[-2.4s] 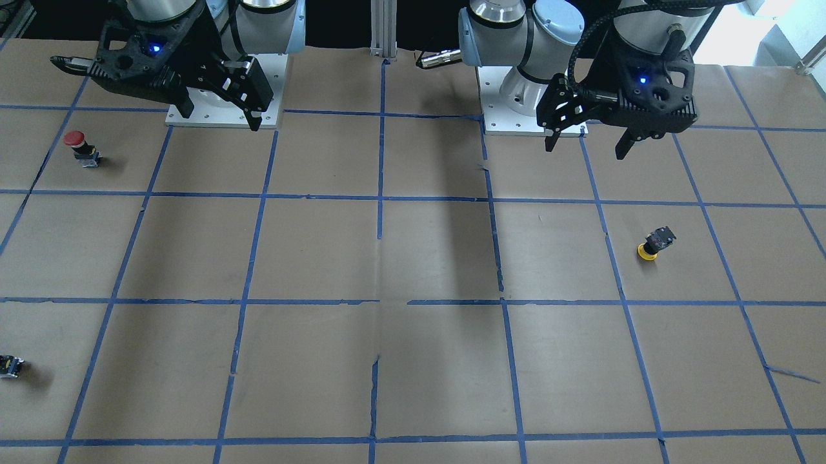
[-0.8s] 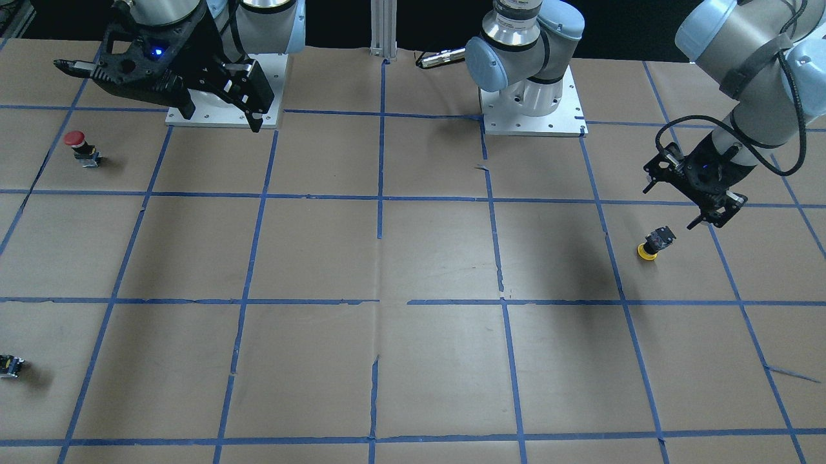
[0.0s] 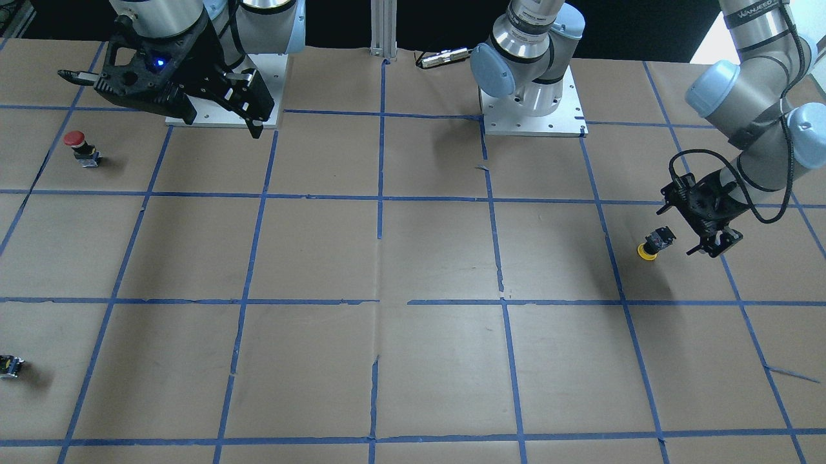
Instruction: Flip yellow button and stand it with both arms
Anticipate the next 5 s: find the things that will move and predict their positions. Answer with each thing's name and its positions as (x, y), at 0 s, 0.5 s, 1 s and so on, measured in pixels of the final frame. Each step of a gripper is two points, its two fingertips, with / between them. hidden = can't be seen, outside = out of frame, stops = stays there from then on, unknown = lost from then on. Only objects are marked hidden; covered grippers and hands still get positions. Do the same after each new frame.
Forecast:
yellow push button with black body: (656, 244) (656, 244) (656, 244) (647, 240) (609, 225) (536, 181) (437, 114) (395, 87) (385, 81) stops
robot's left gripper: (686, 250)/(659, 214) (677, 252)/(654, 215) (672, 252)/(653, 222) (668, 246)/(657, 231) (638, 236)/(626, 220) (545, 185)/(535, 165) (443, 117)/(437, 91) (404, 92)/(401, 61) (399, 91)/(396, 59) stops
robot's right gripper: (258, 131)/(197, 119) (260, 133)/(201, 121) (259, 132)/(200, 119) (258, 131)/(199, 118) (258, 132)/(199, 119) (269, 138)/(220, 119) (266, 130)/(246, 106) (286, 68)/(278, 50) (304, 71)/(300, 52) (341, 94)/(333, 69) (345, 92)/(338, 67)

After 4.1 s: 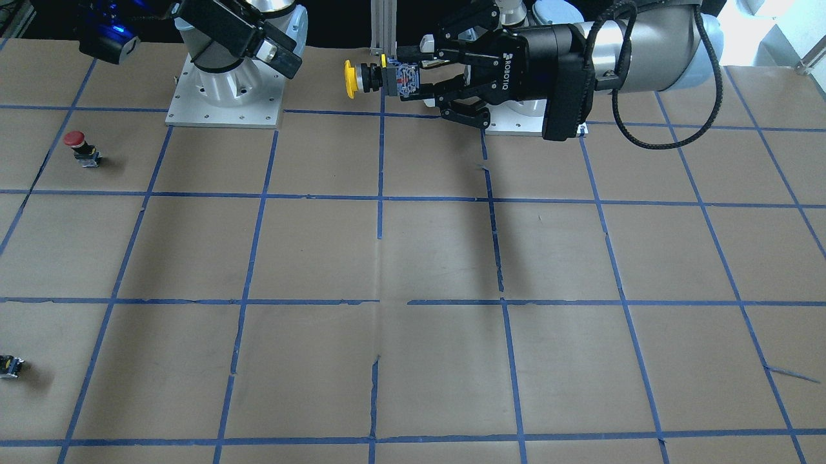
yellow push button with black body: (382, 80) (382, 79) (382, 79) (382, 79) (382, 79) (380, 79) (375, 82) (277, 128) (178, 176) (121, 203) (65, 231)
robot's left gripper: (398, 91)/(396, 59) (398, 91)/(396, 58) (397, 91)/(396, 58) (397, 92)/(396, 58) (397, 90)/(396, 57) (395, 90)/(394, 57) (393, 101)/(390, 26) (400, 119)/(391, 53) (428, 171)/(404, 127) (481, 203)/(440, 179) (513, 212)/(462, 200)
robot's right gripper: (318, 77)/(312, 57) (343, 95)/(335, 69) (347, 90)/(340, 65) (351, 88)/(344, 64) (358, 85)/(354, 72) (358, 85)/(354, 74) (328, 101)/(327, 89) (227, 154)/(226, 145) (171, 181)/(150, 182) (122, 233)/(97, 243) (74, 235)/(50, 249)

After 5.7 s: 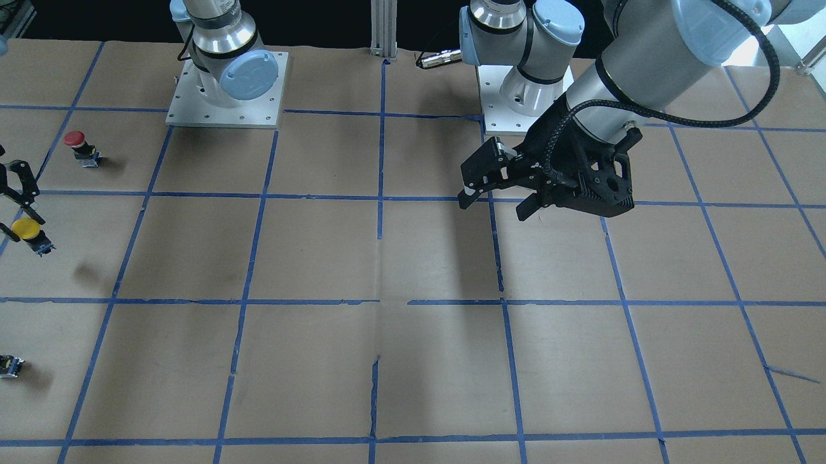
yellow push button with black body: (34, 236) (41, 238) (48, 240) stops
robot's left gripper: (516, 214)/(464, 204) (541, 215)/(486, 209) (579, 198)/(519, 197) (604, 181)/(540, 181) (606, 178)/(543, 178) stops
robot's right gripper: (43, 227)/(21, 243) (49, 236)/(28, 251) (51, 233)/(31, 248) (59, 229)/(35, 247) (48, 215)/outside (14, 201)/outside (51, 169)/outside (140, 124)/(82, 113) (205, 119)/(150, 102) (204, 116)/(148, 98) (227, 114)/(168, 100)

